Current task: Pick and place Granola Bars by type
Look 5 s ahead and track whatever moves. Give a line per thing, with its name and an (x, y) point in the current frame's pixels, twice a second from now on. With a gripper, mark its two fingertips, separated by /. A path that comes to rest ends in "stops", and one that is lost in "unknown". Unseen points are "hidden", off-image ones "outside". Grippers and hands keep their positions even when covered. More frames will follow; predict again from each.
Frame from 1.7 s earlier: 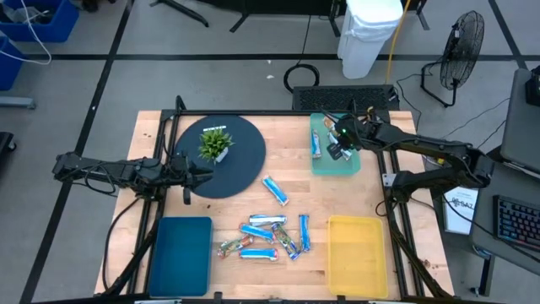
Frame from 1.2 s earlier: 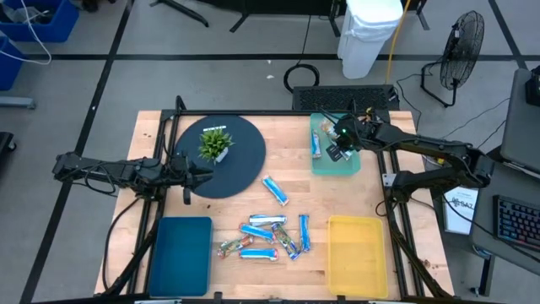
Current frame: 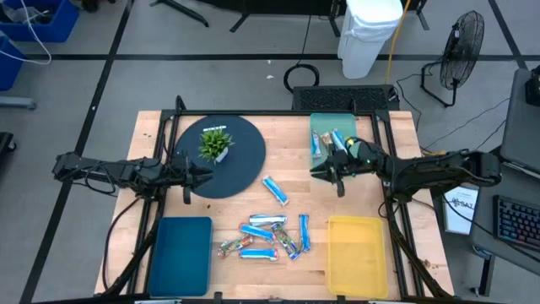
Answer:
robot's left gripper: (213, 171)/(214, 176) (239, 175)/(239, 185) (269, 181)/(267, 197) (272, 179)/(270, 191) (272, 178)/(270, 188) (272, 183)/(272, 184) (278, 188)/(278, 188) (271, 189)/(271, 189) (269, 182)/(269, 182) stops
robot's right gripper: (310, 173)/(309, 169) (313, 185)/(312, 181) (316, 196)/(314, 192) (315, 192)/(314, 189) (315, 192)/(314, 189) (315, 192)/(314, 189) (315, 192)/(314, 188) (314, 189)/(314, 185) (313, 182)/(313, 178) (294, 199)/(293, 186) (277, 190)/(278, 177)

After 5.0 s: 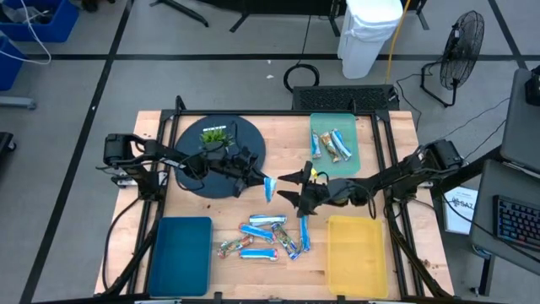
blue granola bar: (269, 188) (270, 184) (267, 181) (267, 179) (269, 178) (271, 177) (289, 175) (316, 170) (327, 165) (335, 160) (336, 153)
robot's left gripper: (271, 181)/(271, 181) (272, 176)/(272, 176) (272, 176)/(272, 176) (272, 178)/(272, 178) (272, 177)/(272, 178) (272, 176)/(272, 178) (273, 174)/(271, 178) (255, 177)/(251, 183) (217, 161)/(216, 167) (214, 166)/(214, 172) (214, 165)/(215, 172)
robot's right gripper: (277, 190)/(278, 177) (275, 189)/(276, 177) (266, 185)/(268, 174) (263, 183)/(266, 172) (264, 179)/(265, 176) (266, 175)/(266, 175) (286, 169)/(286, 169) (314, 162)/(314, 162) (324, 155)/(324, 155) (333, 150)/(333, 150) (336, 149)/(336, 149)

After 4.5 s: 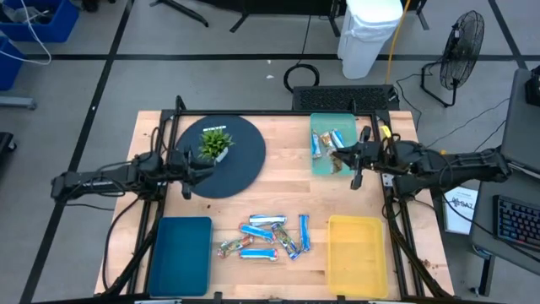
blue granola bar: (335, 160) (336, 153) (335, 146) (333, 145) (332, 143) (329, 144) (325, 148) (324, 152) stops
robot's right gripper: (333, 150)/(333, 150) (336, 149)/(336, 149) (336, 137)/(337, 136) (337, 130)/(338, 129) (336, 131)/(338, 129) (335, 133)/(340, 128) (333, 134)/(342, 126) (340, 133)/(351, 125) (314, 182)/(313, 170) (299, 219)/(297, 206) (304, 227)/(304, 214)

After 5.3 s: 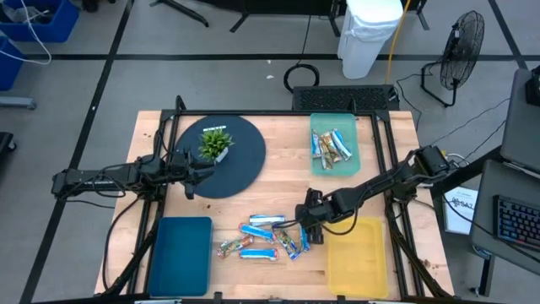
blue granola bar: (305, 232) (305, 226) (305, 219) (312, 215) (324, 221) (335, 227) (344, 232) (344, 232) (344, 232) (338, 237) (337, 238)
robot's right gripper: (303, 227)/(304, 214) (303, 221)/(303, 212) (302, 214)/(302, 213) (307, 210)/(307, 209) (330, 223)/(330, 222) (343, 231)/(343, 230) (343, 231)/(344, 230) (343, 231)/(344, 230) (343, 231)/(344, 230) (342, 233)/(344, 228) (334, 232)/(335, 226)

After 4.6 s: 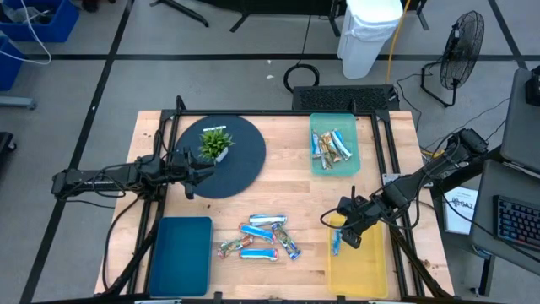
white and blue granola bar: (267, 220) (267, 220) (267, 220) (267, 220) (267, 219) (266, 218) (265, 217) (272, 218) (292, 225) (315, 235) (338, 245)
robot's right gripper: (342, 233)/(344, 228) (323, 233)/(323, 226) (289, 225)/(287, 215) (279, 222)/(278, 212) (278, 225)/(277, 214) (278, 218)/(278, 213) (276, 215)/(276, 214) (285, 210)/(285, 210) (306, 222)/(306, 222) (345, 249)/(345, 248) (356, 247)/(356, 246)

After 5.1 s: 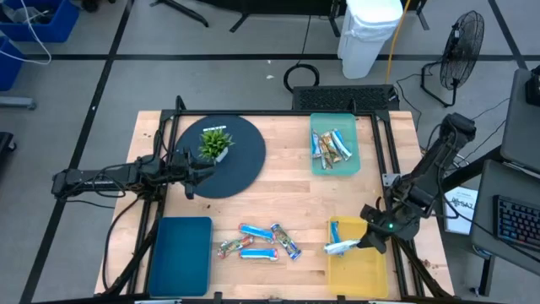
white and blue granola bar: (343, 247) (348, 242) (353, 238) (358, 234) (351, 234) stops
green and blue granola bar: (286, 241) (286, 241) (286, 241) (286, 241) (286, 241) (286, 241) (286, 241) (286, 241) (286, 241) (286, 234) (290, 216)
robot's right gripper: (359, 247)/(359, 247) (374, 238)/(375, 237) (374, 227)/(374, 227) (374, 228)/(374, 228) (361, 226)/(365, 222) (345, 222)/(346, 215) (342, 228)/(341, 222) (329, 215)/(329, 215) (288, 228)/(288, 228) (281, 243)/(281, 243) (288, 219)/(288, 219)

